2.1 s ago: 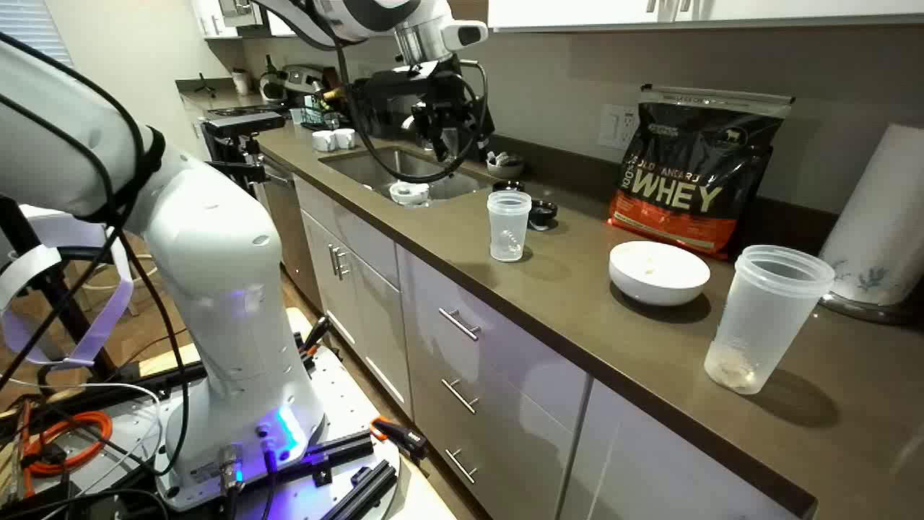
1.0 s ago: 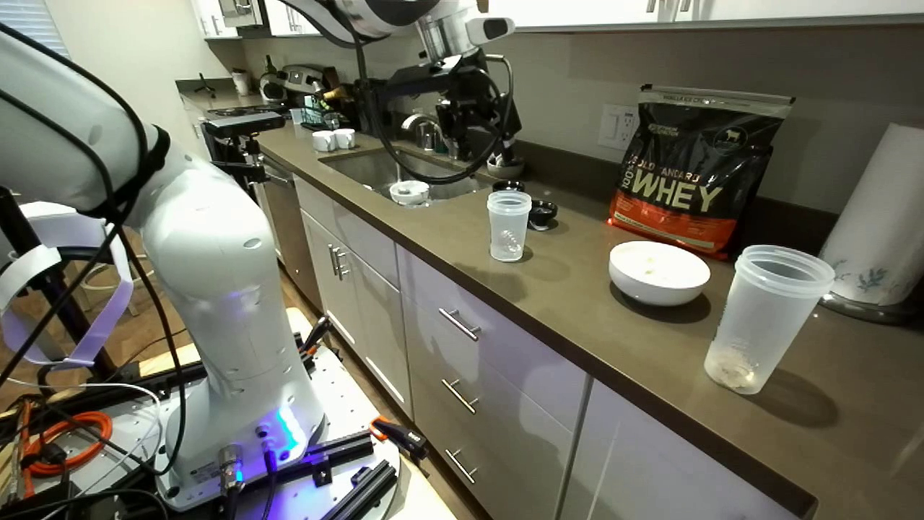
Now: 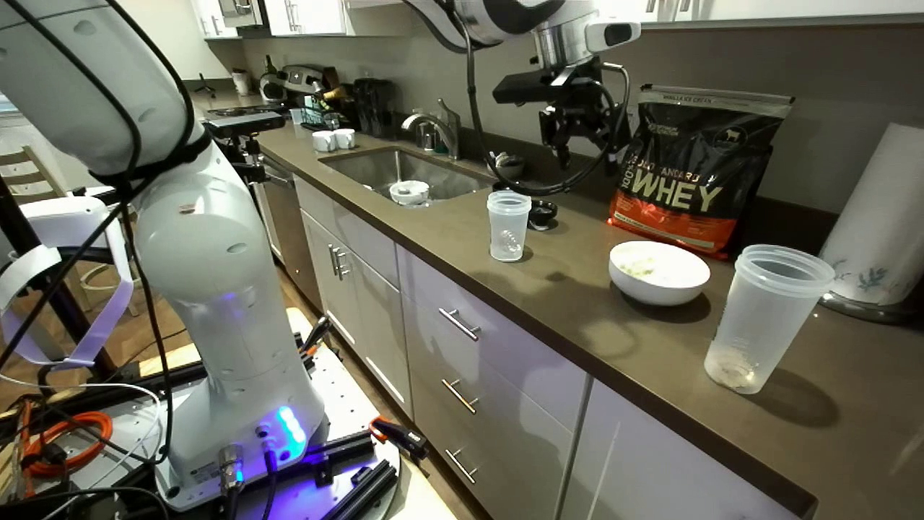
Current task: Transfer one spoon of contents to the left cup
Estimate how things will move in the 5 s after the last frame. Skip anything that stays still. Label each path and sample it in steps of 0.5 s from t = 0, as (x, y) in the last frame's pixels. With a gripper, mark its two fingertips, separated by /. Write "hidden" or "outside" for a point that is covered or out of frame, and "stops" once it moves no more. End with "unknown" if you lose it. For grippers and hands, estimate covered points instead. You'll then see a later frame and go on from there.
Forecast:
gripper: (611, 175)/(569, 170) (633, 193)/(590, 184) (624, 201)/(582, 190) (633, 223)/(589, 210) (657, 236)/(613, 221) (683, 245)/(640, 226) (684, 258)/(652, 242) (674, 255)/(658, 247) (675, 261)/(653, 250) (668, 258)/(656, 252) (664, 256)/(659, 254)

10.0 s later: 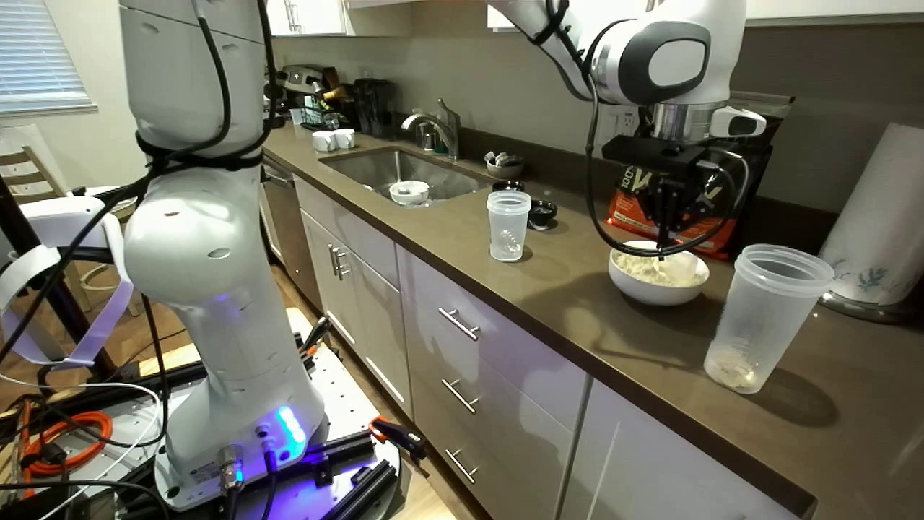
translucent plastic scoop: (677, 266) (677, 265) (674, 257) (684, 246) (694, 235) (696, 244) (698, 253) (697, 259) (689, 260) (673, 265) (669, 268)
gripper: (665, 250)/(664, 249) (665, 250)/(663, 250) (661, 244)/(660, 243) (670, 232)/(668, 231) (683, 222)/(682, 222) (684, 231)/(682, 231) (684, 242)/(682, 242) (681, 248)/(679, 248) (678, 249)/(676, 250) (657, 260)/(655, 260) (642, 263)/(640, 263)

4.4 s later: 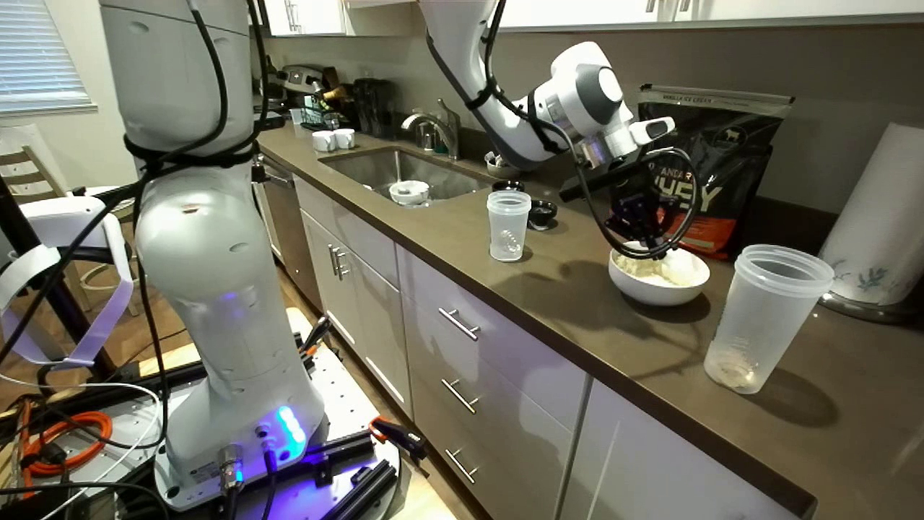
translucent plastic scoop: (674, 264) (670, 267) (666, 270) (662, 271) (660, 270) stops
gripper: (662, 258)/(660, 258) (643, 263)/(641, 263) (642, 264)/(641, 264) (644, 265)/(642, 264) (638, 262)/(637, 262) (636, 259)/(635, 258) (642, 249)/(641, 249) (637, 250)/(636, 249) (632, 250)/(631, 249) (640, 253)/(640, 252) (641, 254)/(641, 253)

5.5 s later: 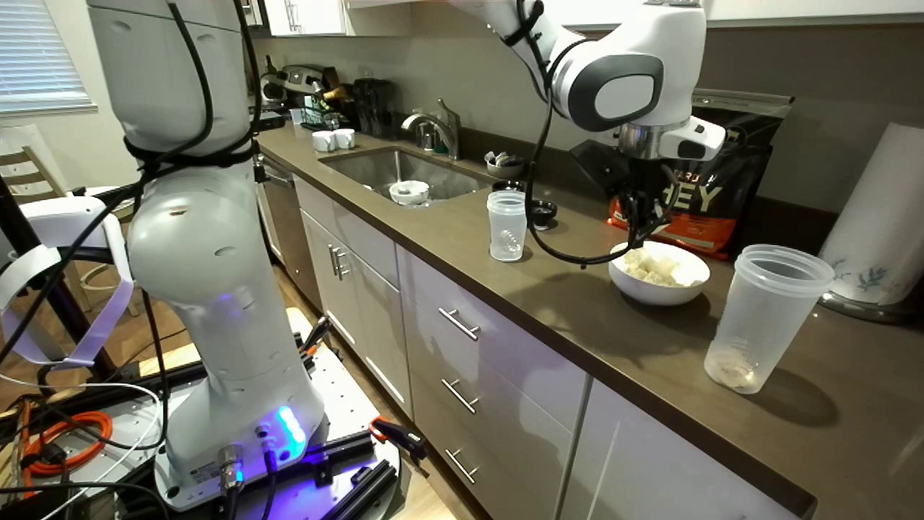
translucent plastic scoop: (657, 261) (657, 262) (661, 259) (662, 249) (658, 237) (649, 219) (631, 207) (614, 188) (594, 174) (571, 163) (550, 160)
gripper: (635, 247)/(635, 247) (635, 248)/(635, 248) (641, 248)/(641, 247) (645, 238)/(644, 237) (642, 225)/(641, 224) (632, 206)/(632, 205) (615, 195)/(614, 194) (597, 177)/(597, 176) (580, 156)/(579, 155) (555, 152)/(555, 151) (535, 150)/(534, 149)

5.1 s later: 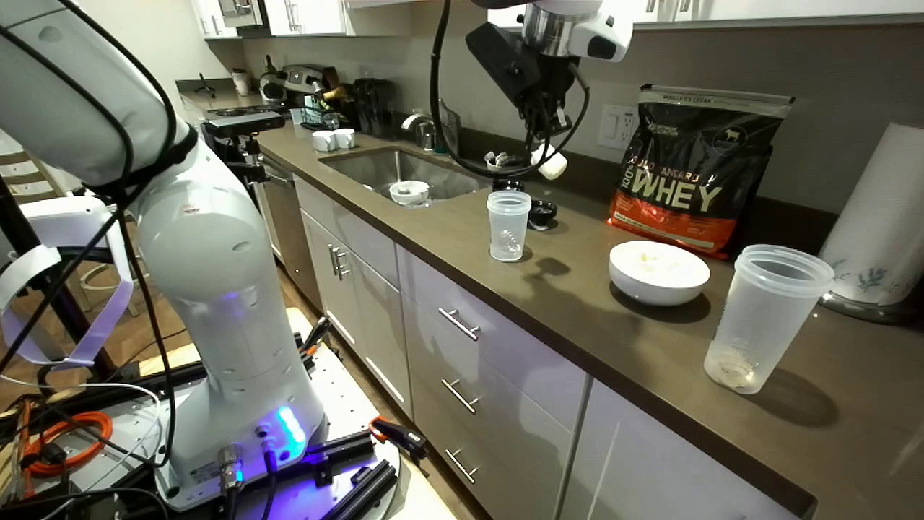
translucent plastic scoop: (547, 160) (530, 168) (524, 172) (519, 176) (524, 181) stops
gripper: (532, 150)/(531, 149) (516, 159)/(515, 158) (510, 168)/(509, 167) (505, 167)/(505, 166) (513, 172)/(512, 171) stops

